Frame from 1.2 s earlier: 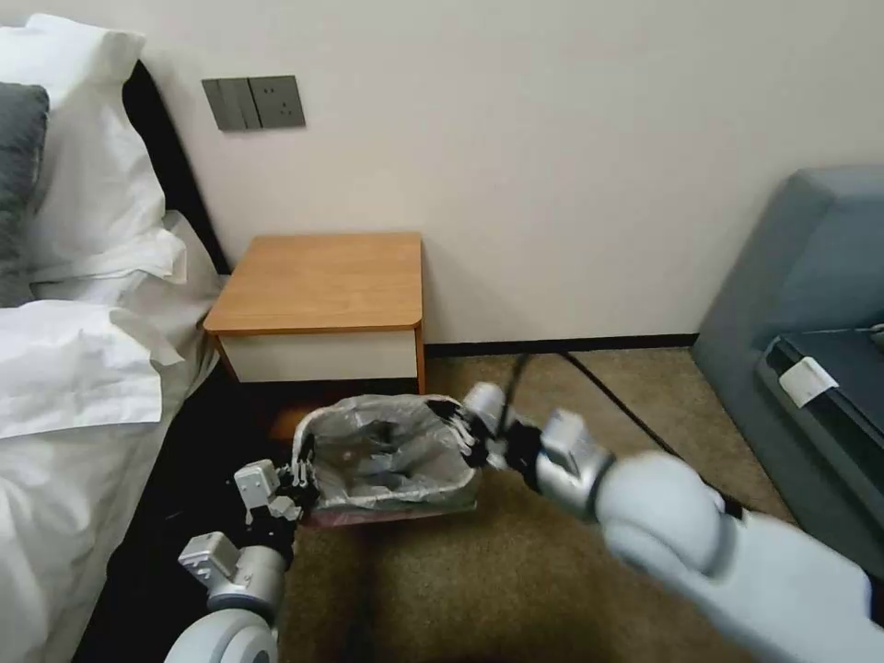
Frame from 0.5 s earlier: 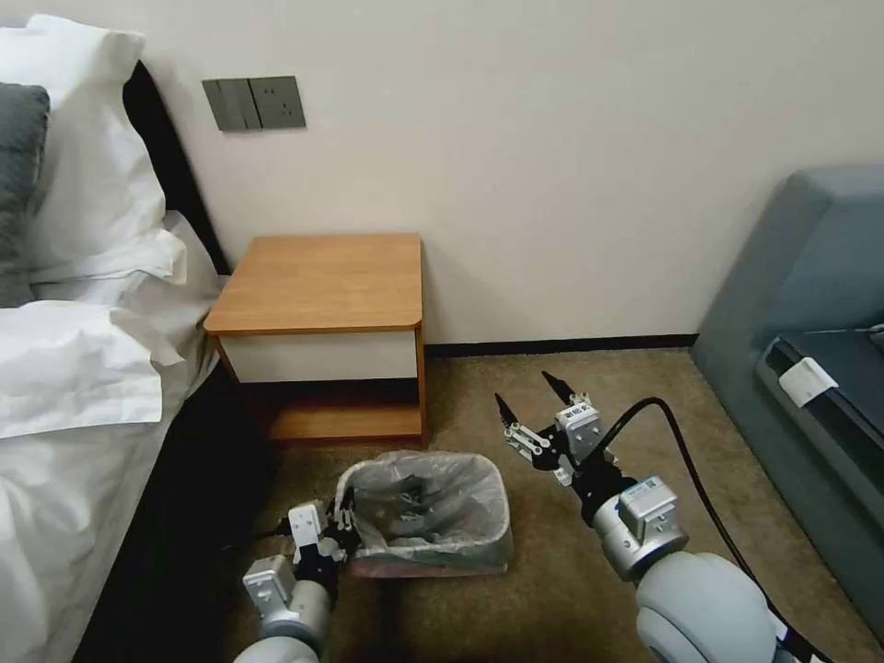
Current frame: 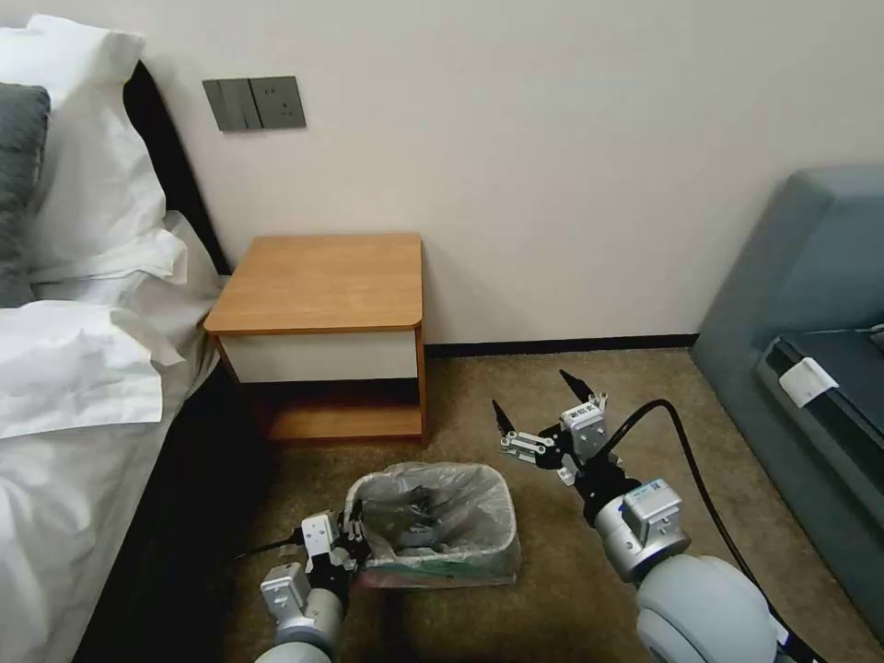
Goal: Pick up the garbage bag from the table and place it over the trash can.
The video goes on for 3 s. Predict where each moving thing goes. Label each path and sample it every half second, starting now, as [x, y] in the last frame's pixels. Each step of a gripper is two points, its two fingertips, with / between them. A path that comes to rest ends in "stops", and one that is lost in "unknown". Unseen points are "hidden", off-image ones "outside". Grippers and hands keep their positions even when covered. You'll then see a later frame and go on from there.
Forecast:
robot's left gripper: [355, 503]/[360, 502] [344, 505]/[363, 500] [320, 498]/[371, 486] [280, 455]/[345, 453] [232, 453]/[304, 451] [214, 477]/[288, 472] [215, 477]/[289, 472]
robot's right gripper: [563, 374]/[497, 403] [560, 378]/[493, 405] [558, 383]/[491, 411] [583, 409]/[517, 429] [644, 460]/[576, 470] [654, 459]/[585, 467] [653, 458]/[584, 466]

